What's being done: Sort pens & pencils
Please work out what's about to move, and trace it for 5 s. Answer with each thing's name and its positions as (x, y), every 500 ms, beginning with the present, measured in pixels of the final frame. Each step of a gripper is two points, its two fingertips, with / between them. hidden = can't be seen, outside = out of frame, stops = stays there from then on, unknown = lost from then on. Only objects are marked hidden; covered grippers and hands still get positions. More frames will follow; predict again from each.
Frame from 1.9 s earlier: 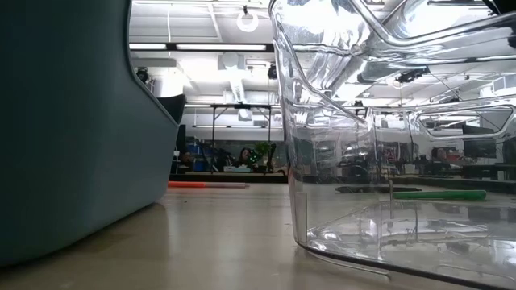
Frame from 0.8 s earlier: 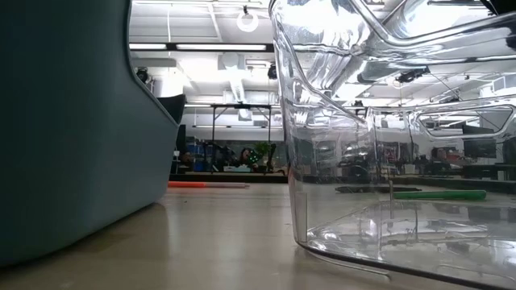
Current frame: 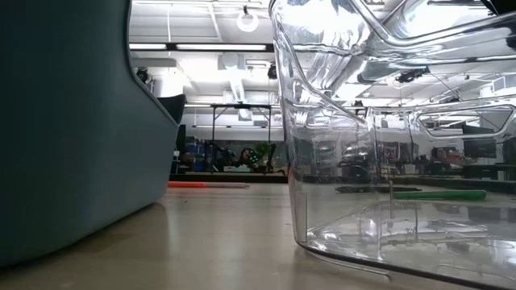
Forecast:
robot's left gripper: outside outside outside outside outside outside outside outside (193, 18)/(193, 12) (187, 30)/(186, 25) (187, 33)/(185, 27)
robot's right gripper: outside outside outside outside outside outside outside (387, 62)/(385, 73) (456, 84)/(460, 96) (514, 101)/outside outside

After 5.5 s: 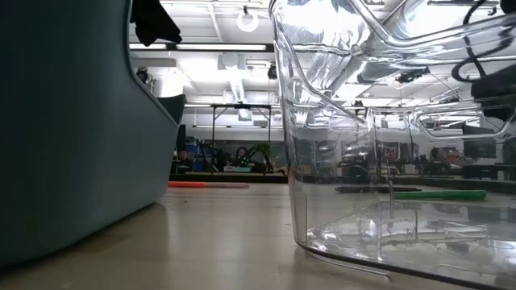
yellow pencil: hidden hidden hidden hidden hidden hidden hidden (436, 118) (360, 72) (314, 41) (290, 26)
robot's left gripper: (182, 37)/(181, 32) (182, 38)/(181, 32) (182, 38)/(181, 32) (182, 38)/(180, 32) (182, 38)/(180, 32) (182, 38)/(180, 32) (182, 37)/(180, 32) (187, 31)/(186, 26) (203, 1)/outside outside outside
robot's right gripper: outside outside outside outside outside outside (457, 159)/(458, 159) (387, 102)/(388, 102) (342, 61)/(342, 62) (299, 8)/(299, 9) outside

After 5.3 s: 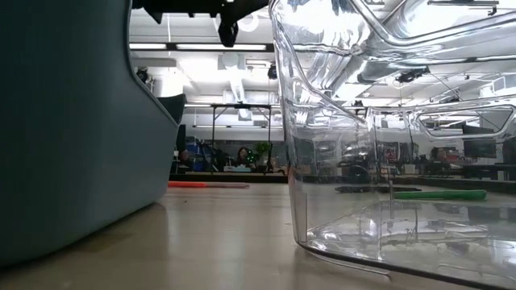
yellow pencil: (276, 18) (267, 16) (260, 14) (257, 12) (256, 11) (247, 10) (204, 7) (162, 3) hidden (137, 2) hidden
robot's left gripper: outside outside outside outside outside outside outside outside outside (70, 15)/(69, 9) (79, 22)/outside
robot's right gripper: outside outside outside outside outside outside outside outside outside outside/(332, 3) outside/(336, 7)

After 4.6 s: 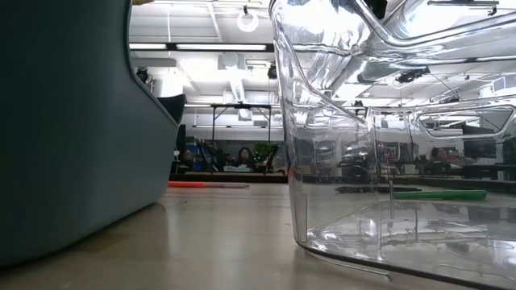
black pen: (377, 190) (377, 190) (377, 190) (377, 190) (377, 190) (377, 190) (377, 190) (369, 178) hidden hidden hidden
robot's left gripper: (75, 16)/(74, 10) (83, 26)/outside outside outside (164, 6)/outside (162, 8)/(162, 2) (162, 8)/(162, 1) (162, 8)/(162, 1) (162, 8)/(162, 1) (162, 7)/(161, 0) (161, 5)/outside
robot's right gripper: outside/(332, 3) outside/(338, 10) (352, 78)/(353, 86) (371, 141)/(369, 144) (358, 165)/(356, 167) (375, 183)/(373, 184) (379, 192)/(377, 191) (366, 188)/(366, 188) (299, 117)/(299, 117) (298, 22)/(298, 24) outside/(388, 1)

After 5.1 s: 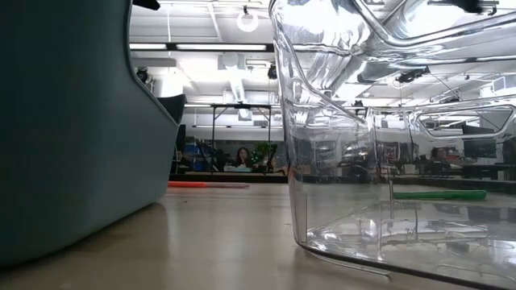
green pen: (439, 195) (439, 195) (439, 195) (439, 195) (439, 195) (439, 195) (439, 195) (439, 195) (442, 195) (375, 138) (335, 103)
robot's left gripper: (161, 5)/outside (160, 5)/outside (154, 14)/(152, 7) (154, 15)/(152, 8) (154, 14)/(152, 8) (155, 16)/(154, 9) (155, 17)/(154, 10) (153, 19)/(153, 12) stops
robot's right gripper: outside (466, 27)/(460, 30) (482, 4)/(446, 25) (323, 4)/(322, 13) (397, 96)/(396, 101) (463, 145)/(453, 148) (454, 175)/(443, 177) (446, 190)/(435, 190) (442, 203)/(437, 202) (375, 163)/(375, 163) (318, 59)/(318, 60)

